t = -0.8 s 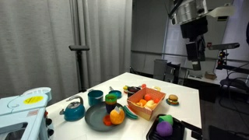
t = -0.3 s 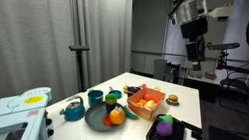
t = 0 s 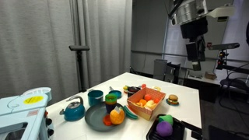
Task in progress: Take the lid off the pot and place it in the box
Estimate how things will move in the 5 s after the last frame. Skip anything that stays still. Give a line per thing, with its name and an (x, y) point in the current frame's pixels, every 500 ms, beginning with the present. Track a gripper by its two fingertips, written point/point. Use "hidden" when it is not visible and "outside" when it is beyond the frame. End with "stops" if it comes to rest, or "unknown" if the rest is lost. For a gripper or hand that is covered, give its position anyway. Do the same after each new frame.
gripper: (202, 61)/(197, 69) (202, 61)/(197, 69) (202, 61)/(197, 70) (184, 69)/(176, 77) (166, 75)/(156, 80) (158, 75)/(147, 80) (156, 76)/(145, 80) (156, 76)/(145, 80) (157, 79)/(146, 84) (151, 85)/(141, 88) (145, 85)/(135, 87)

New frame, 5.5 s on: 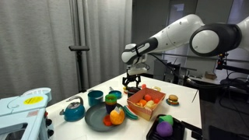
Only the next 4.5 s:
glass pot lid: (134, 89) (134, 89) (134, 88) (134, 89) (134, 89) (133, 87) (132, 84) (133, 85) (135, 92) (137, 100)
gripper: (137, 87)/(128, 90) (140, 86)/(131, 89) (141, 85)/(132, 88) (139, 87)/(130, 90) (134, 88)/(128, 89) (132, 85)/(126, 87) (132, 79)/(125, 81) (136, 83)/(129, 86) (140, 90)/(134, 94) (138, 97)/(133, 103)

